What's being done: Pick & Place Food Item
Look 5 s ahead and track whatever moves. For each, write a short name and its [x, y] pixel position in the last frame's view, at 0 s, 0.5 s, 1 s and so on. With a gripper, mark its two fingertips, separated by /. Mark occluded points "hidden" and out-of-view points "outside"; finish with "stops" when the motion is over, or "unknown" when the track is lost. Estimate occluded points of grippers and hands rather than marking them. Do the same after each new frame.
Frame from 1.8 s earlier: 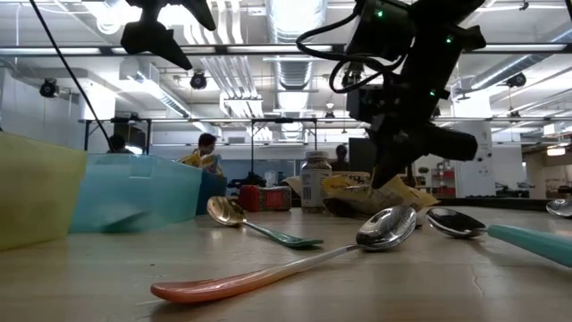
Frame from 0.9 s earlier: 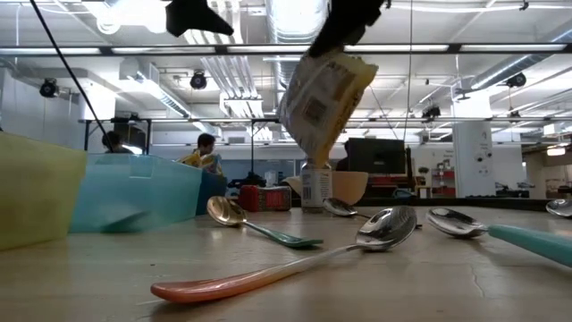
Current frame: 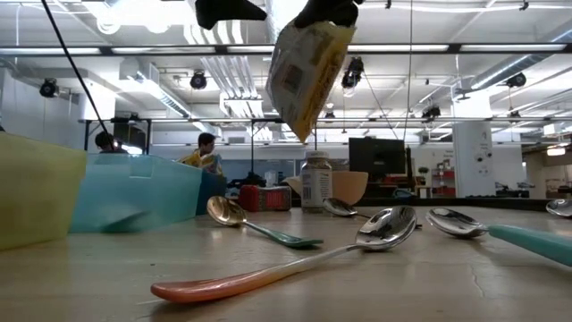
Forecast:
yellow snack bag: [307, 76] [298, 67] [277, 46] [268, 35] [269, 34] [269, 34] [265, 34] [240, 54] [164, 97] [129, 126] [124, 150]
robot's left gripper: [266, 17]/outside [263, 23]/outside [265, 21]/outside [269, 13]/outside [269, 3]/outside outside outside [247, 15]/[247, 15] [178, 76]/[178, 76] [140, 108]/[140, 108] [139, 132]/[139, 132]
robot's right gripper: [297, 26]/[297, 27] [288, 16]/[288, 17] outside outside outside outside outside outside/[287, 28] [302, 33]/[317, 58] [303, 35]/[318, 60] [307, 40]/[322, 64]

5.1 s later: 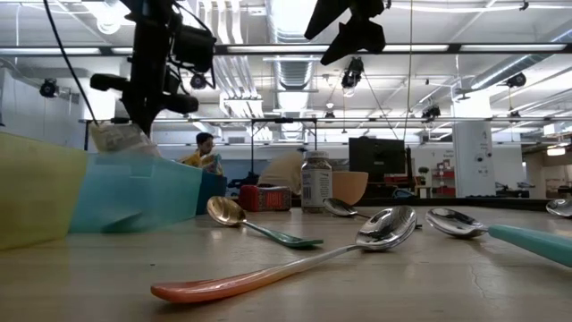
yellow snack bag: [124, 154] [127, 165] [129, 167] [129, 171] [128, 173] stops
robot's left gripper: [140, 136]/[140, 136] [143, 149]/[143, 149] [153, 163]/[153, 163] [151, 161]/[156, 164] [147, 157]/[162, 163] [144, 143]/[170, 147] [186, 108]/[203, 95] [214, 71]/[219, 47] [215, 54]/[211, 24] [215, 50]/[209, 19] [214, 50]/[208, 19]
robot's right gripper: [308, 39]/[322, 64] [323, 52]/[336, 74] [327, 58]/[341, 80] [332, 65]/[346, 86] [332, 66]/[346, 86] [334, 68]/[348, 88] [372, 92]/[391, 105] [416, 109]/[440, 120] [445, 125]/[492, 142] [520, 172]/outside [548, 210]/outside

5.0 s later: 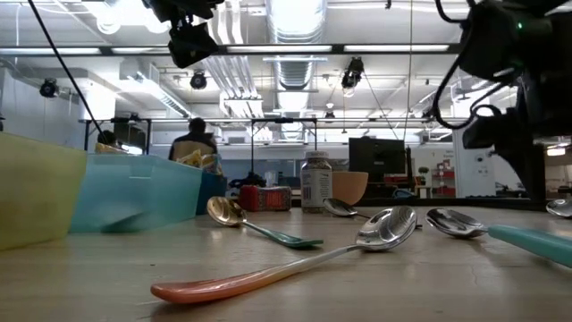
wooden-handled spoon: [567, 209] [568, 209] [556, 214] [479, 150] [404, 78] [352, 10] [327, 4] [302, 2] [306, 2] [307, 1] [301, 0]
robot's left gripper: [214, 50]/[208, 19] [214, 50]/[209, 19] [215, 49]/[212, 17] [217, 48]/[217, 14] [245, 38]/[252, 6] [286, 2]/outside [296, 3]/outside outside outside outside outside
robot's right gripper: [548, 210]/outside [554, 231]/outside outside [518, 198]/[522, 199] [388, 77]/[391, 80] outside/[342, 0] outside/[311, 3] outside outside outside outside

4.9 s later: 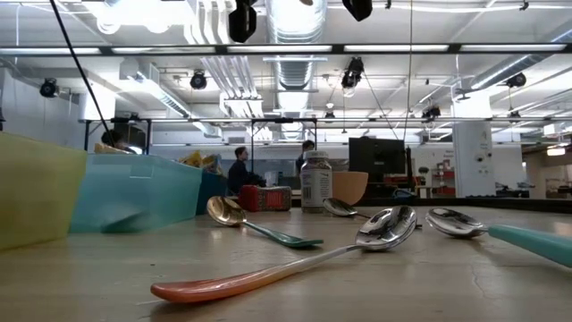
wooden-handled spoon: [304, 0] [289, 0] [219, 26] [158, 58] [132, 85] [111, 121] [91, 146] [95, 169] [95, 199] [103, 205] [107, 209]
robot's left gripper: outside outside [241, 11]/[242, 8] [169, 72]/[169, 70] [149, 95]/[149, 94] [119, 132]/[116, 131] [72, 172]/[68, 171] [86, 201]/[82, 200] [84, 224]/[80, 224] [96, 225]/[93, 224] [100, 225]/[94, 225]
robot's right gripper: outside outside outside/[304, 9] [331, 43]/[336, 52] [354, 95]/[360, 102] [381, 117]/[387, 125] [382, 117]/[388, 124] [382, 117]/[388, 124] [382, 114]/[387, 121] stops

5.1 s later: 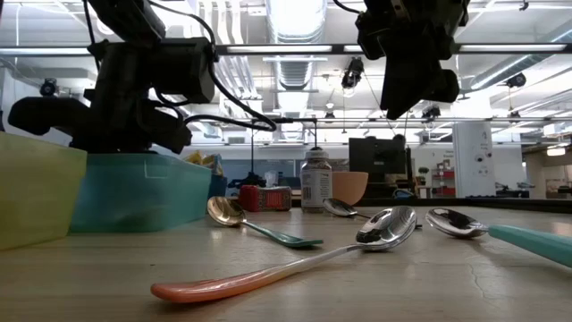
robot's left gripper: [102, 225]/[91, 224] [112, 221]/[89, 219] [128, 192]/[111, 189] [150, 137]/[142, 124] [154, 110]/[147, 91] [153, 110]/[146, 91] [153, 110]/[145, 91] stops
robot's right gripper: [385, 112]/[390, 120] [385, 112]/[390, 120] [380, 122]/[387, 129] [352, 170]/[360, 175] [349, 191]/[358, 192] [342, 194]/[367, 198] [342, 195]/[365, 197] [340, 200]/[360, 203] [348, 211]/[368, 213] [344, 221]/[362, 217] [340, 221]/[355, 217]

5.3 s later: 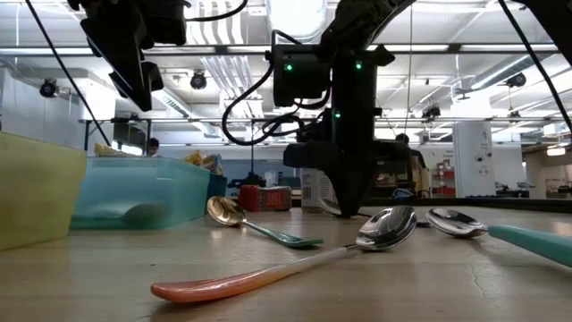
dark-handled spoon: [371, 216] [374, 214] [356, 174] [321, 115] [296, 55] hidden hidden hidden hidden hidden hidden
robot's left gripper: [148, 110]/[138, 90] [146, 110]/[137, 91] [145, 110]/[139, 90] [172, 95]/[174, 69] [236, 41]/[240, 6] outside outside outside outside outside outside
robot's right gripper: [348, 220]/[351, 219] [352, 214]/[352, 214] [338, 169]/[338, 169] [308, 114]/[308, 114] [287, 53]/[287, 54] outside outside outside outside outside outside

